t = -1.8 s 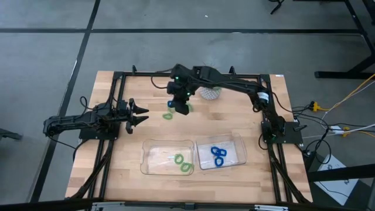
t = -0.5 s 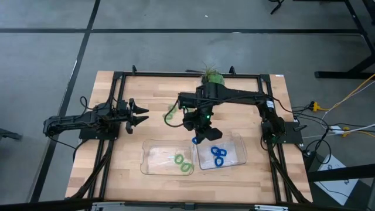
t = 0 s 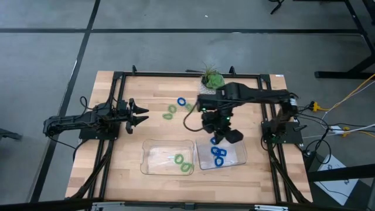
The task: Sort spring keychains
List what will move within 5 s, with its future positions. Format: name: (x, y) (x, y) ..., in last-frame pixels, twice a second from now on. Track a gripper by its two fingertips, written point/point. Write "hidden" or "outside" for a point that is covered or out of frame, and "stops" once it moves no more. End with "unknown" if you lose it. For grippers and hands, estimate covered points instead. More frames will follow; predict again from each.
blue spring keychain: (214, 141) (224, 139) (227, 143) (222, 146) (221, 152) stops
robot's right gripper: (216, 144)/(216, 144) (226, 143)/(225, 143) (229, 146)/(229, 146) (223, 148)/(223, 148) (223, 149)/(221, 146) (222, 149)/(220, 146) (214, 147)/(213, 144) (207, 144)/(205, 141) (197, 124)/(197, 120) (195, 102)/(195, 98) (183, 102)/(184, 99)

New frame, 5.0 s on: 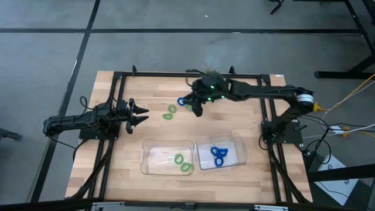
green spring keychain: (172, 109) (172, 109) (172, 109) (172, 109) hidden hidden (175, 114) (175, 115) (174, 116) (173, 118) (173, 124)
robot's right gripper: (183, 102)/(184, 99) (180, 107)/(180, 103) (178, 115)/(177, 112) (172, 115)/(171, 109) (174, 117)/(173, 110) (175, 118)/(175, 112) (178, 122)/(178, 117) (178, 119)/(178, 118) (178, 124)/(178, 123) (173, 117)/(173, 117) (172, 113)/(172, 112)

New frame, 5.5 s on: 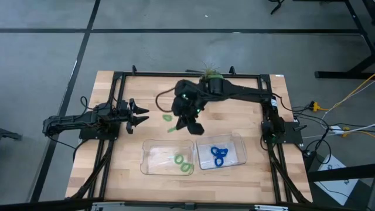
green spring keychain: (172, 130) (172, 140) (175, 148) (180, 153) (184, 156) (186, 157) stops
robot's right gripper: (177, 129)/(177, 128) (177, 143)/(177, 143) (177, 143)/(177, 143) (182, 152)/(182, 152) (190, 156)/(189, 155) (187, 157)/(185, 154) (176, 149)/(173, 143) (174, 118)/(173, 111) (176, 103)/(177, 97) (179, 106)/(180, 100) (179, 104)/(180, 98)

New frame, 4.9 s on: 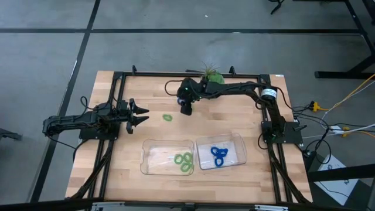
blue spring keychain: (182, 101) (182, 101) hidden (180, 109) (174, 107) (170, 96) (177, 101) (184, 124) (193, 141) (201, 150) (222, 150)
robot's right gripper: (179, 103)/(180, 97) (180, 108)/(181, 102) (181, 109)/(182, 104) (183, 112)/(183, 111) (177, 109)/(177, 109) (172, 98)/(172, 98) (179, 102)/(179, 102) (187, 124)/(187, 124) (198, 141)/(198, 141) (202, 149)/(202, 149) (225, 150)/(225, 150)

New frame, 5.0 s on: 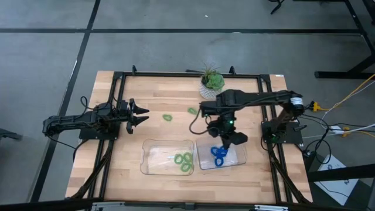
blue spring keychain: (222, 150) (236, 151) (230, 146) (228, 148) (231, 155) (234, 156) stops
robot's right gripper: (225, 150)/(225, 150) (239, 152)/(238, 152) (234, 148)/(234, 148) (230, 148)/(230, 147) (230, 149)/(228, 146) (225, 149)/(222, 145) (207, 143)/(205, 139) (198, 138)/(196, 134) (191, 123)/(190, 119) (191, 120)/(192, 116) (193, 116)/(193, 112)

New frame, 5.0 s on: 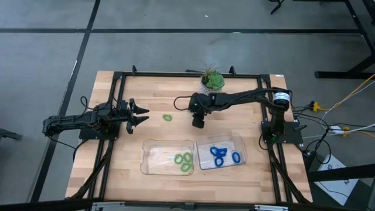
green spring keychain: (192, 111) (192, 111) (190, 113) hidden (190, 114) (190, 114) (190, 115) (189, 116) (185, 112) (182, 110) (181, 113)
robot's right gripper: (193, 116)/(193, 112) (194, 119)/(194, 115) (194, 117)/(194, 117) (189, 117)/(189, 114) (187, 117)/(187, 111) (189, 117)/(189, 114) (189, 120)/(189, 118) (188, 119)/(188, 119) (185, 115)/(185, 115) (182, 109)/(182, 108) (183, 123)/(182, 122)

